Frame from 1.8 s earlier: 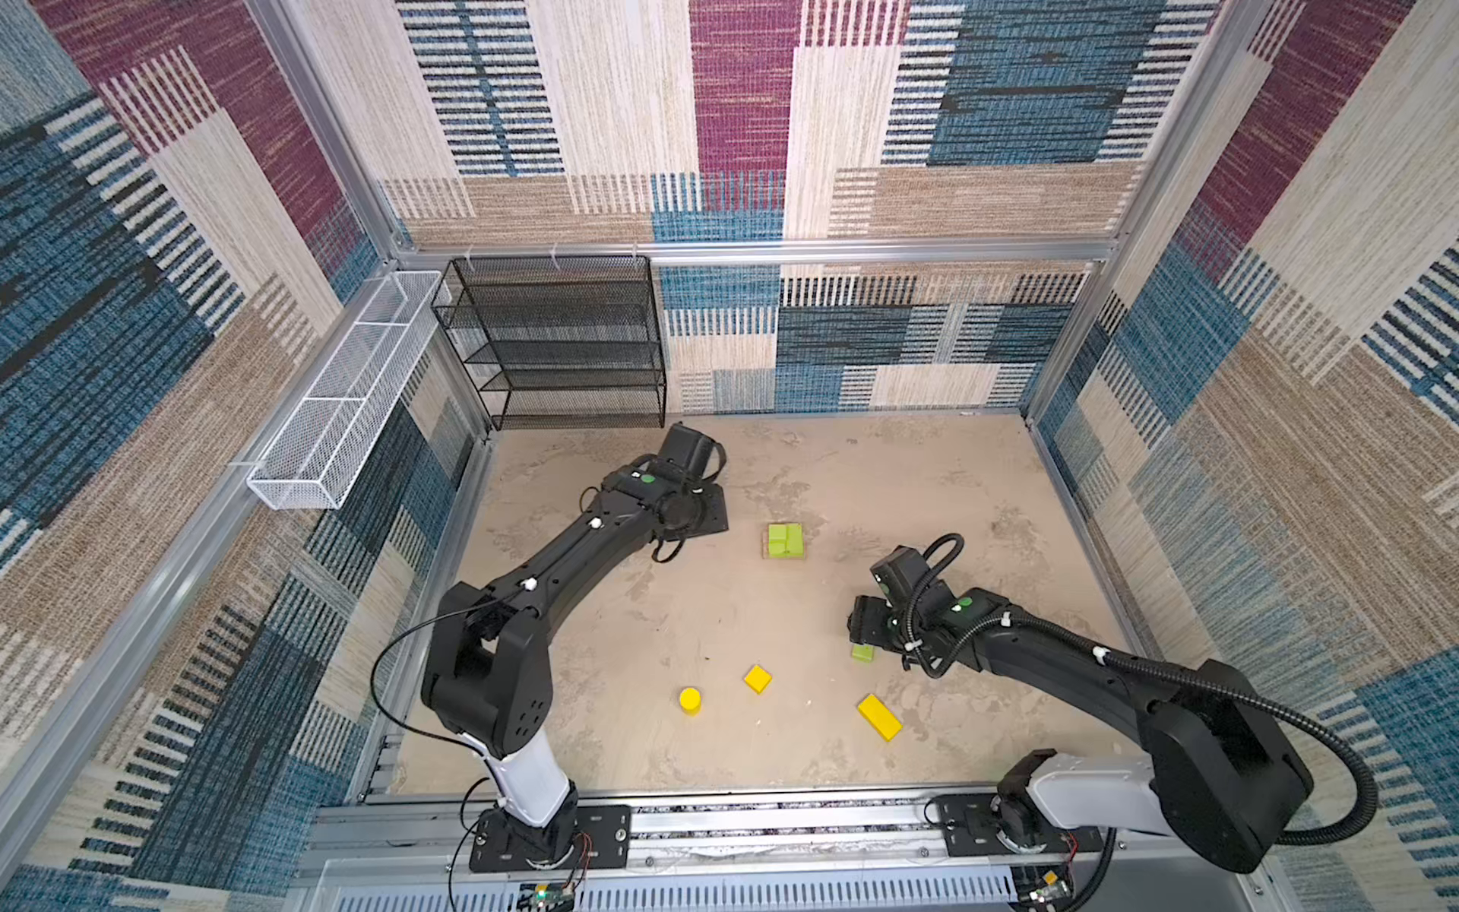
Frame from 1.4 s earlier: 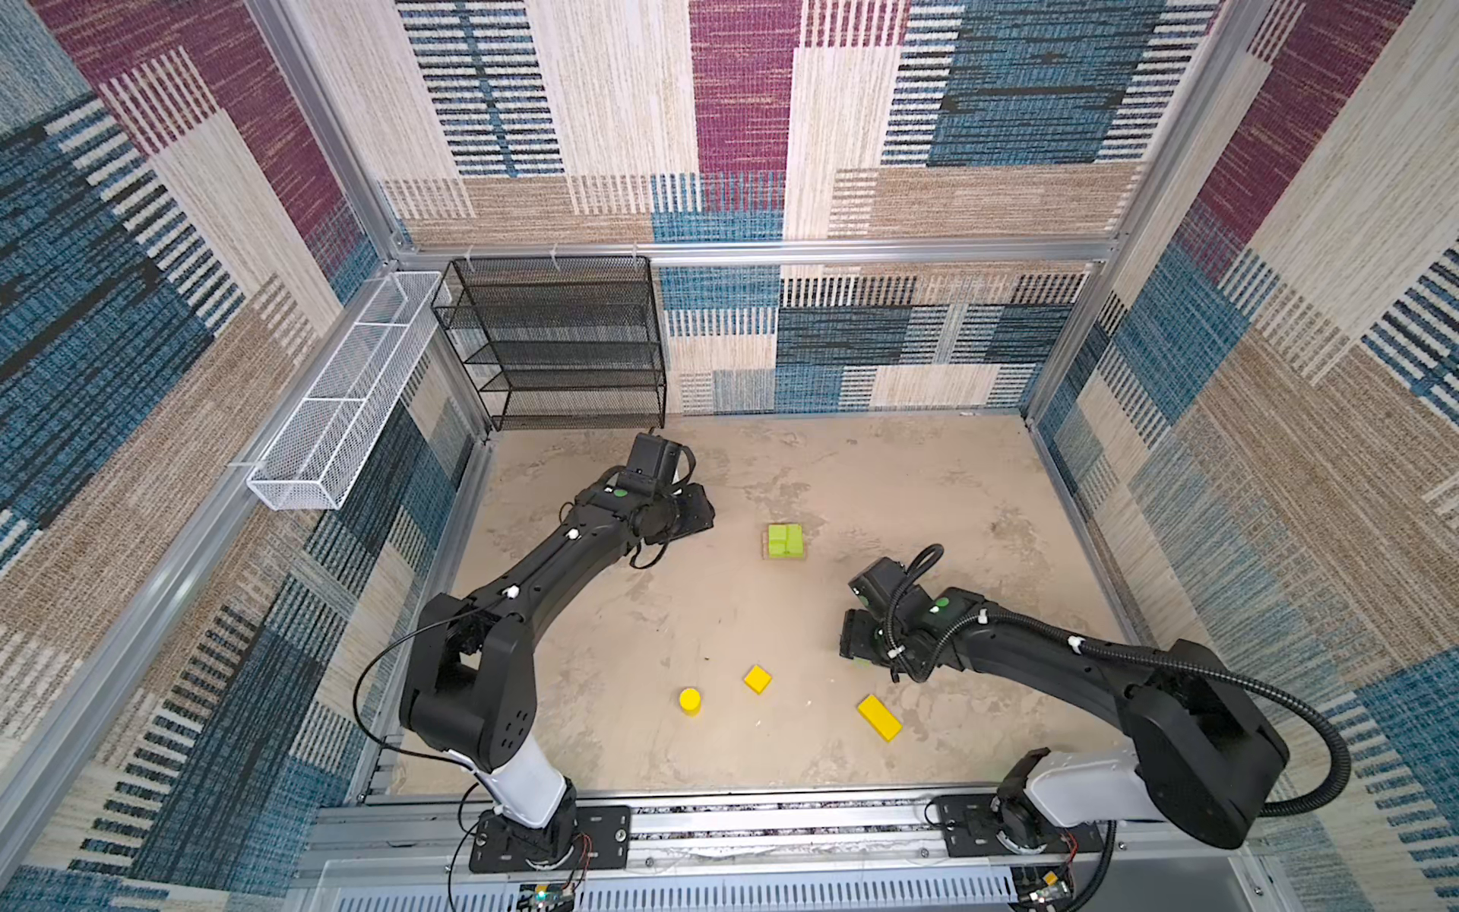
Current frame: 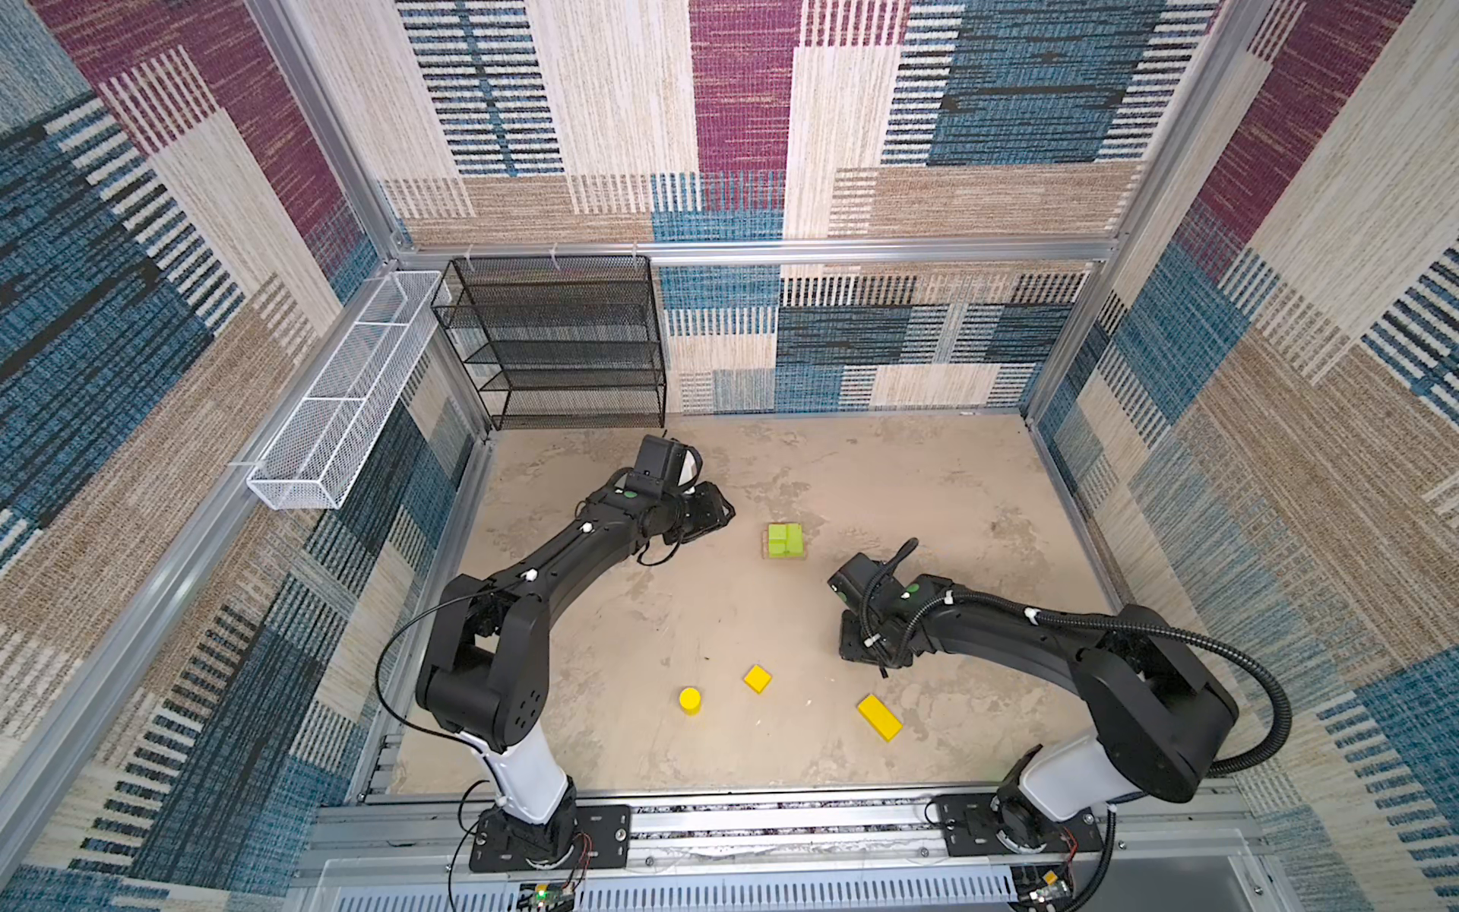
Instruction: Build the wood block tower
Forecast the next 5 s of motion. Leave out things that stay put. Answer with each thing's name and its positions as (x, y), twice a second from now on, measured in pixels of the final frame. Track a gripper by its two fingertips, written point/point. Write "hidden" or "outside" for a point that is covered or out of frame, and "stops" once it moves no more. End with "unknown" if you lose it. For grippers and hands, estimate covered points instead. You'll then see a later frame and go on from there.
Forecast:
robot's right gripper: (847, 648)/(872, 652) (851, 649)/(869, 652) (831, 598)/(849, 599) (813, 541)/(830, 541) (798, 531)/(814, 531) (793, 533)/(809, 533) (791, 528)/(806, 529) (789, 528)/(807, 529) (788, 529)/(806, 530) (787, 528)/(806, 529) (791, 518)/(812, 519)

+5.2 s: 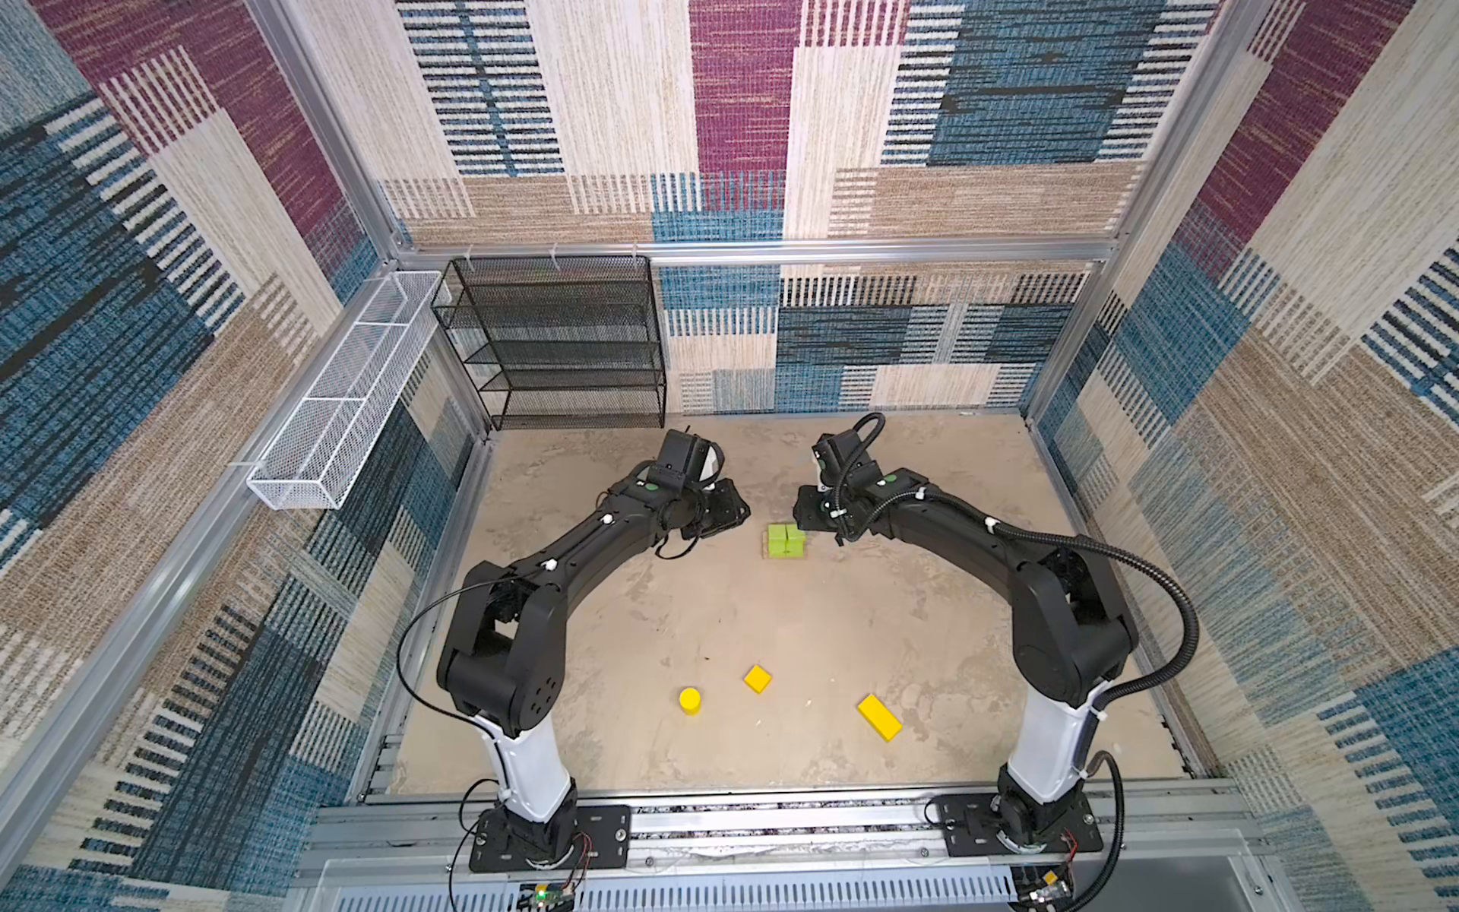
robot's left gripper: (732, 517)/(748, 510) (755, 515)/(771, 511) (755, 525)/(771, 521) (761, 528)/(776, 525) stops

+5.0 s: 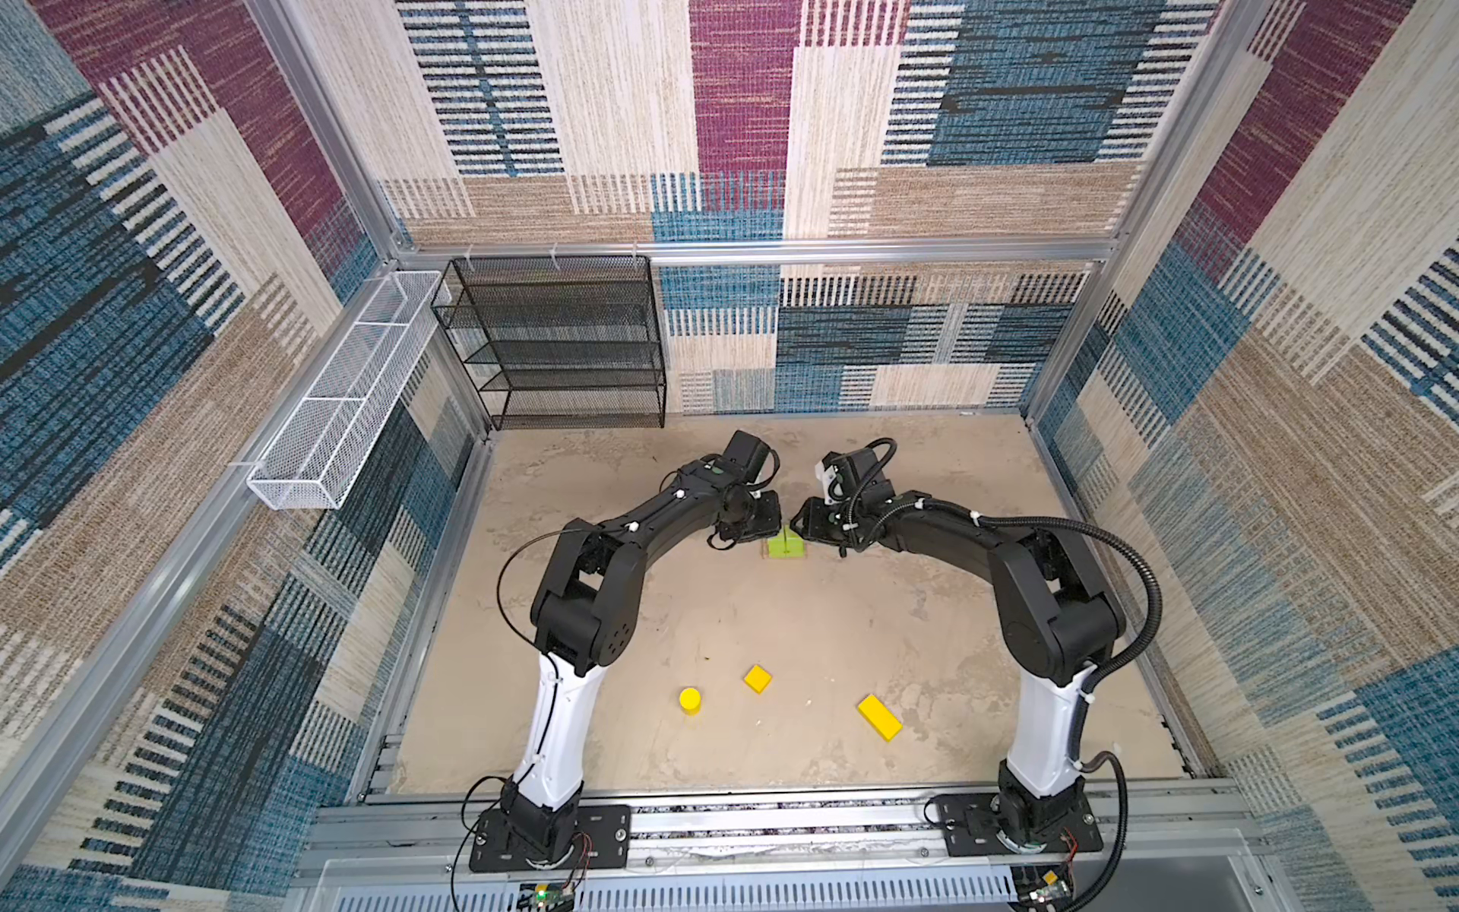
robot's left gripper: (765, 533)/(779, 530) (767, 534)/(779, 531) (769, 534)/(781, 531) (767, 534)/(782, 530) (766, 533)/(781, 530) (766, 533)/(781, 529) (765, 532)/(781, 528) (755, 528)/(771, 524) (753, 566)/(759, 562) (767, 572)/(776, 564) (763, 574)/(774, 563)
robot's right gripper: (790, 525)/(806, 528) (790, 525)/(805, 528) (791, 526)/(804, 529) (792, 528)/(804, 531) (793, 529)/(803, 531) (794, 529)/(803, 531) (791, 527)/(808, 531) (803, 527)/(820, 531) (820, 528)/(829, 530) (835, 526)/(844, 529) (839, 525)/(848, 527)

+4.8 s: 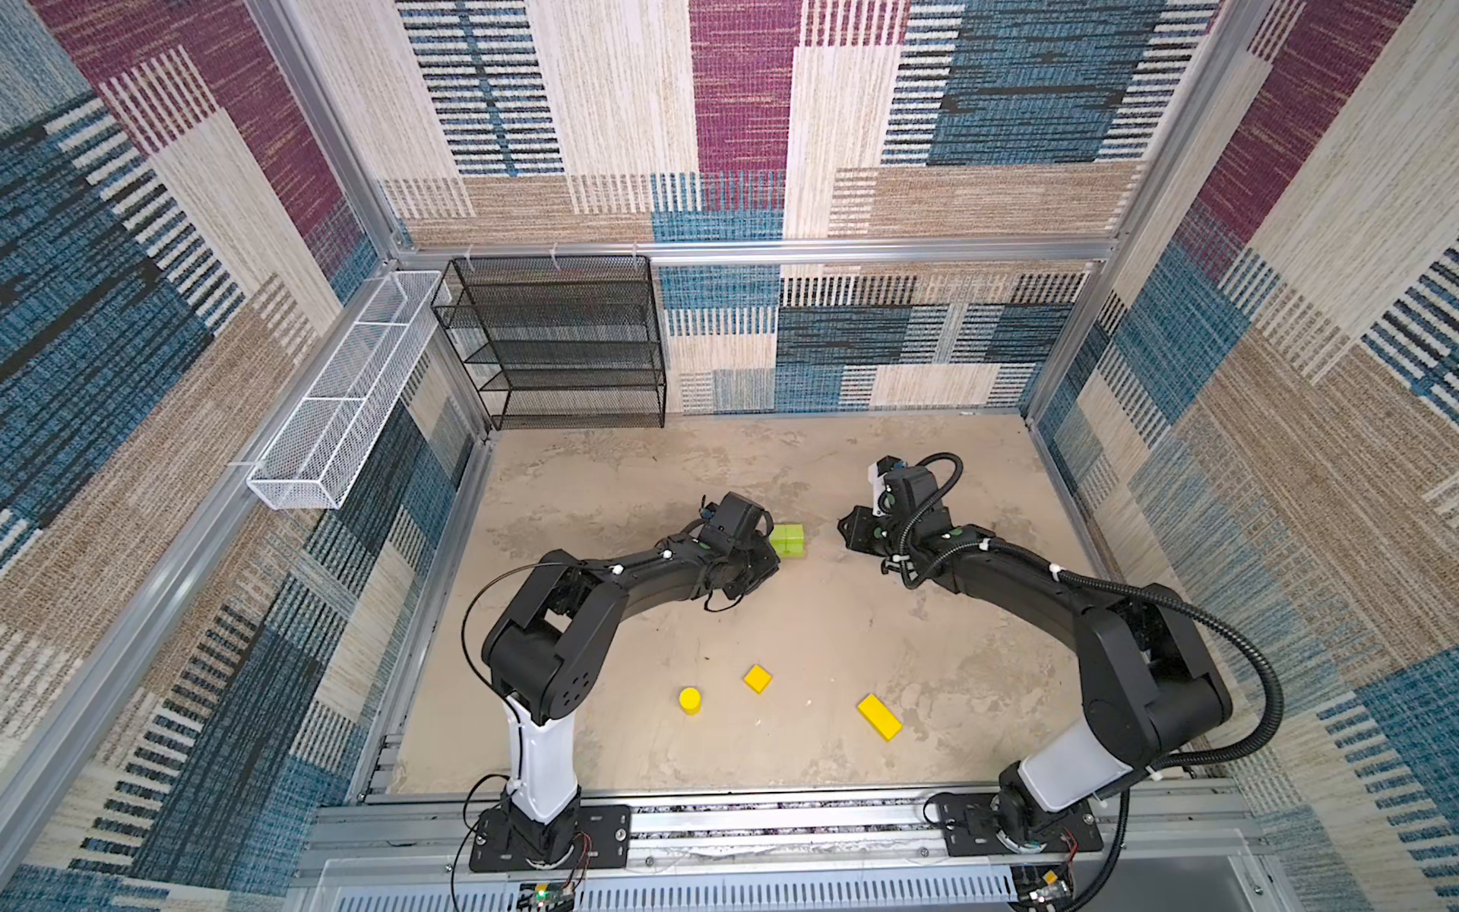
robot's left gripper: (764, 572)/(775, 563) (761, 577)/(773, 566) (758, 574)/(770, 564) (760, 570)/(771, 559) (759, 570)/(770, 559) (758, 561)/(770, 549) (741, 512)/(757, 500) (749, 526)/(762, 519) (753, 532)/(770, 523) (762, 532)/(778, 522) (765, 534)/(781, 524)
robot's right gripper: (839, 525)/(847, 527) (840, 525)/(849, 527) (841, 525)/(850, 527) (841, 525)/(850, 528) (841, 525)/(850, 528) (830, 527)/(841, 530) (809, 525)/(825, 530) (801, 527)/(815, 533) stops

